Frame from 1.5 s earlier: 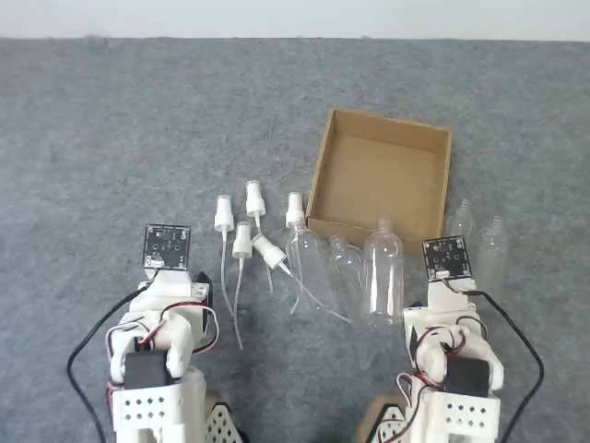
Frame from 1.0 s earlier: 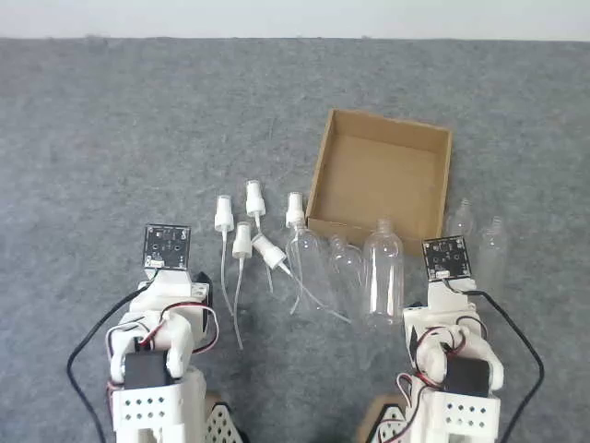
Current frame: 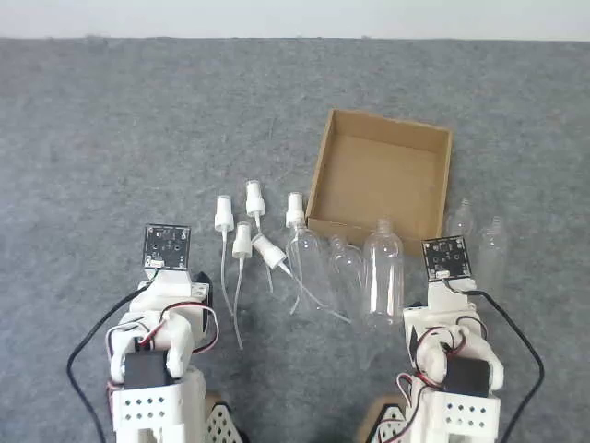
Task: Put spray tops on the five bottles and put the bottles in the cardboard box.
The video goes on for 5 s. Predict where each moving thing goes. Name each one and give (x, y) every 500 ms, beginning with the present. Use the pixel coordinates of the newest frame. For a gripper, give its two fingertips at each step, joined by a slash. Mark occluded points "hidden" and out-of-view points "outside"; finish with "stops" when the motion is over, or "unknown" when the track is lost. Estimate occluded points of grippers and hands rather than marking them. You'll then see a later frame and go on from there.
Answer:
clear plastic bottle: (491, 258) (492, 258) (492, 258) (492, 258) (489, 258) hidden (518, 260) (517, 260) (517, 261) (520, 263) (523, 268)
clear plastic bottle: (383, 276) (390, 279) (396, 282) (403, 285) stops
left gripper: (187, 275)/(199, 274) (187, 275)/(199, 274) (187, 275)/(199, 274) (187, 275)/(199, 274) (187, 275)/(199, 274) (187, 275)/(199, 274) (187, 275)/(199, 274) (184, 275)/(197, 273) (168, 264)/(182, 263) (133, 239)/(149, 239) (165, 212)/(192, 215)
right gripper: (415, 303)/(428, 301) (422, 294)/(436, 292) (428, 285)/(444, 283) (435, 277)/(452, 274) (466, 256)/(490, 258) (480, 257)/(515, 259) (494, 264)/(530, 256) (500, 266)/(534, 253) (499, 266)/(534, 254) (501, 267)/(536, 255) (503, 274)/(539, 263)

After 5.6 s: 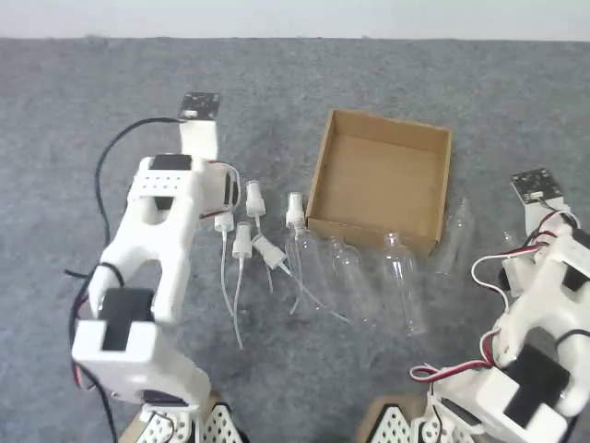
clear plastic bottle: (524, 269) (525, 271) (526, 272) (533, 280) hidden hidden hidden (498, 238) (450, 238) (374, 250) (308, 260)
white spray top with tube: (224, 240) (213, 243) (202, 247) (192, 266) (190, 273) (190, 274) (190, 274) (191, 277) (194, 278) (151, 241) (124, 184)
left gripper: (199, 209)/(229, 210) (197, 212)/(221, 213) (196, 214)/(214, 215) (187, 228)/(205, 229) (186, 234)/(204, 236) (186, 235)/(204, 237) (186, 235)/(204, 237) (187, 238)/(205, 240) (190, 239)/(207, 241) (142, 181)/(160, 181) (99, 115)/(120, 112)
right gripper: (503, 276)/(539, 265) (504, 275)/(541, 267) (505, 274)/(543, 268) (507, 259)/(543, 252) (507, 260)/(539, 253) (500, 269)/(538, 259) (518, 258)/(556, 249) (476, 237)/(510, 224) (428, 238)/(458, 217) (350, 247)/(376, 223) (271, 254)/(300, 228)

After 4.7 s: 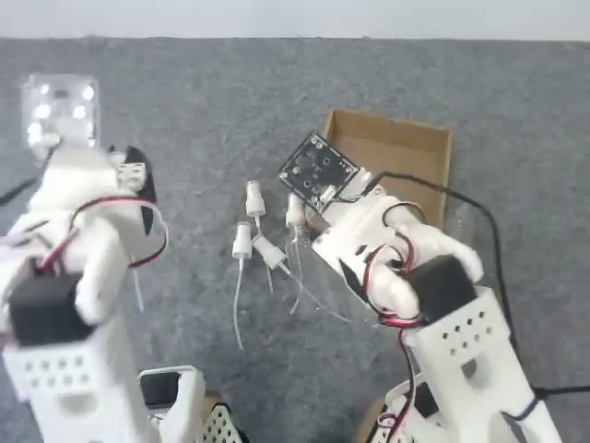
clear plastic bottle: (339, 257) (288, 262) (280, 264) (275, 266) (276, 266) (280, 265) (285, 264) (288, 264) (288, 264) (288, 264) (295, 234)
white spray top with tube: (124, 221) (124, 159) (143, 154) (157, 149) (159, 153) (194, 176) (228, 199) (248, 213) (245, 213) (242, 213) (260, 185)
left gripper: (112, 147)/(130, 147) (91, 93)/(113, 90) (112, 89)/(132, 86) (126, 85)/(146, 83) (127, 89)/(147, 86) (165, 118)/(187, 117) (203, 147)/(226, 148) (217, 163)/(241, 165) (196, 161)/(218, 161) (175, 158)/(195, 158) (182, 169)/(210, 170)
right gripper: (313, 251)/(337, 226) (243, 256)/(276, 230) (237, 257)/(271, 230) (231, 258)/(266, 231) (232, 258)/(267, 231) (236, 257)/(272, 230) (239, 256)/(277, 229) (240, 254)/(280, 227) (238, 250)/(280, 226) (235, 246)/(279, 224) (248, 216)/(294, 193)

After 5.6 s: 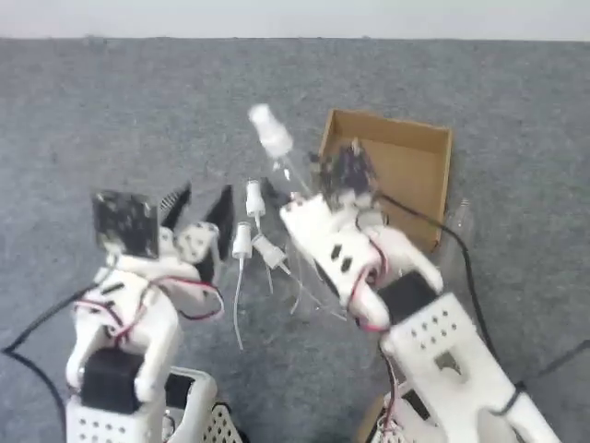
clear plastic bottle: (304, 198) (279, 157) (288, 186) (323, 169) (333, 155) (344, 140) (350, 132) (350, 135) stops
white spray top with tube: (280, 150) (259, 112) (268, 141) (313, 122) (329, 112) (345, 101) (354, 95) stops
left gripper: (190, 183)/(230, 185) (247, 207)/(299, 227) (248, 204)/(295, 237) (248, 207)/(295, 225) (248, 209)/(280, 221) (247, 211)/(265, 216) (247, 212)/(256, 213) stops
right gripper: (265, 180)/(312, 155) (250, 152)/(293, 135) (257, 179)/(301, 161) (289, 153)/(333, 138) (305, 136)/(346, 125) (321, 119)/(360, 113) (330, 109)/(368, 106) (329, 113)/(367, 110) (329, 113)/(367, 110) (331, 113)/(371, 111) (334, 112)/(380, 112)

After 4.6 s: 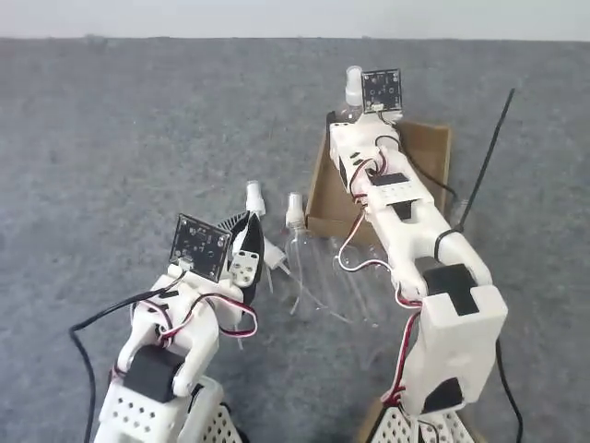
clear plastic bottle: (456, 238) (456, 238) (456, 238) (456, 238) hidden hidden hidden (456, 238) (458, 238) (459, 239) (471, 244)
clear plastic bottle: (403, 285) (403, 285) (403, 285) (403, 285) (403, 285) hidden hidden hidden hidden hidden (483, 313)
left gripper: (247, 212)/(256, 213) (247, 212)/(256, 213) (247, 212)/(256, 213) (247, 212)/(256, 213) (247, 212)/(256, 213) (237, 215)/(246, 216) (220, 220)/(229, 221) (203, 225)/(213, 226) (200, 227)/(210, 228) (201, 228)/(210, 229) (202, 231)/(211, 233)
right gripper: (331, 113)/(372, 111) (335, 112)/(382, 113) (339, 116)/(390, 115) (339, 105)/(391, 104) (345, 90)/(397, 89) (354, 122)/(403, 119) (364, 190)/(406, 180) (373, 257)/(409, 242) (397, 289)/(431, 272) (424, 313)/(459, 295) (471, 341)/(508, 321)

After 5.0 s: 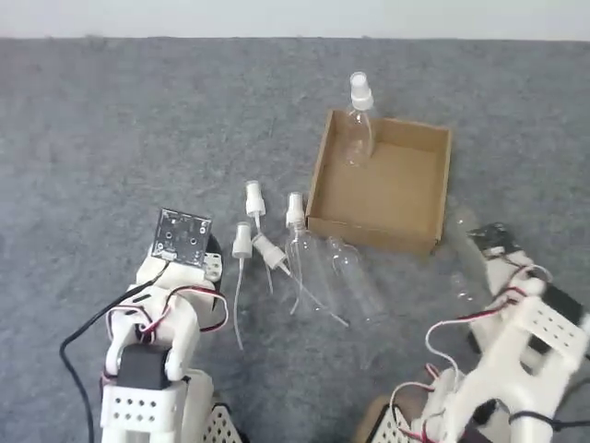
clear plastic bottle: (471, 244) (490, 223) (522, 190) (553, 159) (548, 165) (543, 171) stops
clear plastic bottle: (483, 313) (532, 292) (541, 276) (545, 271) (496, 282) (446, 293) (414, 299) stops
white spray top with tube: (286, 269) (286, 269) (286, 269) (291, 274) (287, 278) (282, 282) stops
white spray top with tube: (296, 235) (296, 235) (296, 235) (296, 235) (288, 235) (281, 235) stops
open cardboard box: (380, 181) (380, 181) (380, 181) (380, 181) (372, 181) (364, 180) (359, 180) stops
left gripper: (202, 231)/(211, 233) (200, 231)/(213, 234) (216, 223)/(238, 229) (222, 223)/(246, 230) (217, 224)/(239, 229) (212, 224)/(231, 228) (205, 223)/(224, 227) (204, 231)/(223, 235) (206, 239)/(225, 242) stops
right gripper: (471, 341)/(508, 321) (509, 314)/(553, 304) (519, 292)/(560, 281) (521, 289)/(564, 278) (477, 291)/(514, 277) (433, 294)/(464, 276) (411, 293)/(438, 275) (417, 249)/(446, 240) (407, 204)/(439, 205) (397, 197)/(430, 201) (395, 202)/(428, 207)

